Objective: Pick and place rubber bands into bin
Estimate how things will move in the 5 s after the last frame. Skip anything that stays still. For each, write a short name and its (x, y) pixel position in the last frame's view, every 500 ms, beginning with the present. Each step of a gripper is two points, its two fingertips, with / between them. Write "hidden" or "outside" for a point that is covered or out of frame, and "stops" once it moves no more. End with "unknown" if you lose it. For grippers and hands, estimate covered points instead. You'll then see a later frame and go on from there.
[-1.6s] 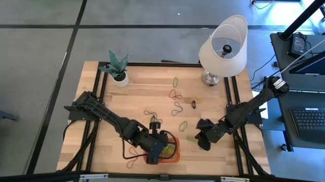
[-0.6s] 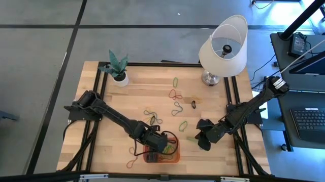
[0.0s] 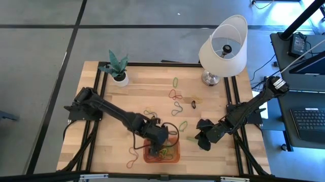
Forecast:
robot's left gripper: (162, 139)/(162, 143) (151, 123)/(151, 123) (135, 115)/(135, 115) (128, 110)/(128, 110) stops
robot's right gripper: (195, 139)/(195, 138) (193, 135)/(193, 135) (200, 127)/(201, 127) (194, 135)/(195, 135) (191, 137)/(196, 135) (192, 139)/(195, 138) (195, 139)/(196, 139) (171, 139)/(171, 139) (160, 151)/(160, 151) (160, 152)/(162, 149) (166, 146)/(170, 142)

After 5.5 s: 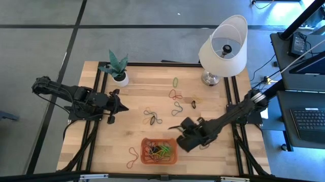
red rubber band: hidden (209, 138) (209, 138) (209, 138) (209, 138) hidden hidden hidden hidden hidden (164, 151)
robot's left gripper: (129, 110)/(129, 110) (131, 107)/(131, 107) (131, 107)/(131, 107) (131, 107)/(131, 107) (131, 108)/(131, 108) (131, 108)/(131, 108) (131, 110)/(131, 110) (132, 115)/(132, 115) (131, 122)/(131, 122) (134, 135)/(134, 135) (135, 137)/(135, 137)
robot's right gripper: (184, 133)/(186, 131) (205, 127)/(209, 126) (204, 128)/(213, 126) (203, 132)/(214, 130) (207, 132)/(210, 132) (207, 132)/(207, 132) (196, 128)/(196, 128) (172, 131)/(172, 131) (160, 151)/(160, 151) (167, 153)/(168, 152) (169, 151)/(172, 147)

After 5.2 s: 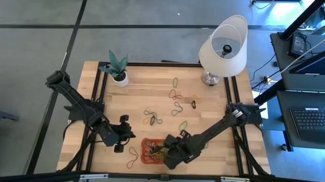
robot's left gripper: (136, 137)/(136, 137) (141, 126)/(141, 126) (142, 107)/(142, 107) (143, 100)/(144, 104) (144, 106)/(145, 110) (146, 108)/(146, 110) (146, 112)/(146, 114) (144, 114)/(144, 114) (153, 116)/(153, 116) (160, 139)/(160, 139) (162, 149)/(162, 149)
robot's right gripper: (171, 150)/(174, 145) (184, 137)/(186, 134) (189, 138)/(191, 137) (188, 139)/(190, 138) (187, 137)/(189, 136) stops

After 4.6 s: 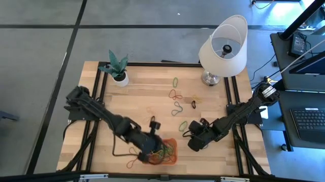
robot's left gripper: (161, 144)/(161, 144) (163, 150)/(163, 150) (168, 146)/(167, 150) (168, 121)/(168, 124) (154, 102)/(154, 102) (141, 99)/(141, 99) (138, 95)/(138, 95) (137, 96)/(137, 96) (136, 96)/(136, 96) (136, 96)/(136, 96) (138, 108)/(138, 108)
robot's right gripper: (190, 136)/(191, 134) (189, 137)/(191, 134) (189, 138)/(190, 135) (188, 137)/(189, 135) (175, 124)/(177, 122) (168, 87)/(168, 86) (170, 83)/(172, 82) (173, 84)/(179, 83) (172, 88)/(178, 87) (175, 88)/(175, 88) (172, 94)/(172, 94)

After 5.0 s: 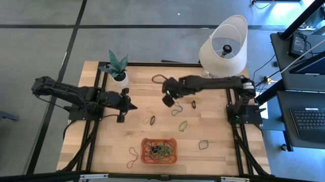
robot's left gripper: (138, 108)/(138, 108) (146, 122)/(146, 122) (151, 133)/(151, 133) (149, 135)/(149, 135) (150, 129)/(150, 129) (151, 115)/(151, 116) (148, 108)/(146, 113) (153, 112)/(151, 116) (151, 107)/(151, 107) (160, 113)/(160, 113) (173, 138)/(173, 138)
robot's right gripper: (172, 94)/(172, 94) (173, 131)/(173, 131) (169, 150)/(170, 150) (169, 153)/(170, 149) (172, 142)/(173, 138) (190, 128)/(190, 127) (189, 125)/(190, 125) (189, 122)/(189, 122) (190, 122)/(190, 121) (196, 126)/(196, 126) (205, 129)/(205, 129)

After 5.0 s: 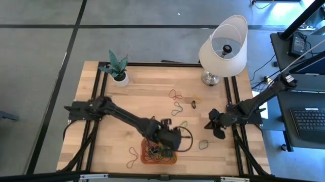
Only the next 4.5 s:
black rubber band: (193, 105) (193, 105) (193, 105) (193, 105) (193, 105) hidden hidden hidden hidden (186, 123)
robot's left gripper: (173, 138)/(173, 138) (167, 155)/(167, 155) (167, 152)/(167, 153) (168, 145)/(169, 149) (159, 138)/(159, 138) (144, 129)/(144, 129) (133, 118)/(133, 118) (131, 113)/(131, 114) (136, 124)/(136, 124) (143, 131)/(143, 131)
robot's right gripper: (205, 129)/(205, 129) (207, 131)/(207, 131) (207, 131)/(207, 131) (206, 131)/(206, 131) (199, 123)/(199, 123) (190, 107)/(190, 106) (189, 102)/(193, 100) (191, 107)/(196, 105) (195, 105)/(195, 105) (197, 116)/(197, 115)

